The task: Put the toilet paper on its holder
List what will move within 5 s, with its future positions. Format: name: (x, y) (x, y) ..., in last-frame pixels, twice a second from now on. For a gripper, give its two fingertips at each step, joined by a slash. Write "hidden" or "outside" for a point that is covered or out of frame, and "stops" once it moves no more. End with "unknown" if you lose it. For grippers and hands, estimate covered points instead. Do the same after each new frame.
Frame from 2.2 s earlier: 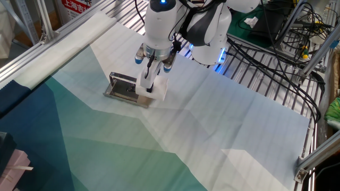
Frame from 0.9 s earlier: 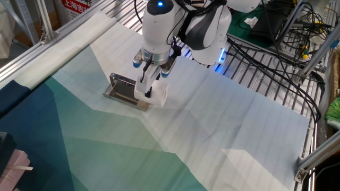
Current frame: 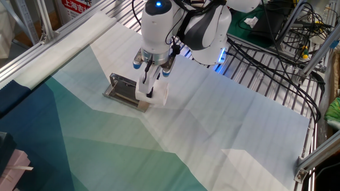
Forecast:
white toilet paper roll: (152, 92) (158, 92) (161, 92) (160, 93) (159, 93) (158, 94) (156, 95) (154, 95) (152, 94) (149, 92) (146, 91)
gripper: (155, 85)/(150, 96) (158, 85)/(153, 96) (165, 86)/(159, 97) (164, 86)/(158, 97) (163, 87)/(156, 97) (162, 89)/(155, 100) (159, 89)/(152, 99) (157, 88)/(150, 99) (156, 88)/(149, 98) (153, 86)/(146, 96) (150, 85)/(144, 96)

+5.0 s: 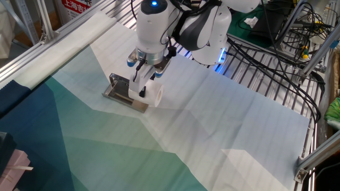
white toilet paper roll: (146, 91) (144, 91) (143, 91) (142, 91) (142, 91) (142, 91) (142, 92) (142, 90) (142, 88) (141, 87) (137, 85)
gripper: (150, 85)/(143, 95) (148, 85)/(141, 96) (146, 85)/(140, 95) (146, 85)/(139, 96) (146, 85)/(139, 96) (146, 86)/(139, 95) (147, 86)/(138, 95) (147, 84)/(138, 94) (146, 83)/(138, 92) (147, 83)/(138, 92) (145, 80)/(137, 90)

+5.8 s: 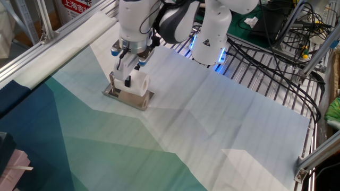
gripper: (136, 76)/(129, 85) (132, 75)/(125, 85) (131, 75)/(124, 85) (131, 75)/(124, 85) (131, 75)/(124, 85) (132, 73)/(123, 86) (136, 70)/(125, 83) (140, 67)/(133, 82) (141, 66)/(139, 82) stops

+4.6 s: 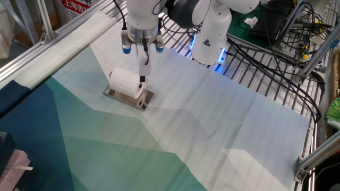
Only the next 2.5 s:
gripper: (141, 66)/(139, 82) (141, 66)/(139, 82) (142, 72)/(142, 76) (143, 75)/(143, 75) (147, 76)/(147, 76) (155, 80)/(155, 80)

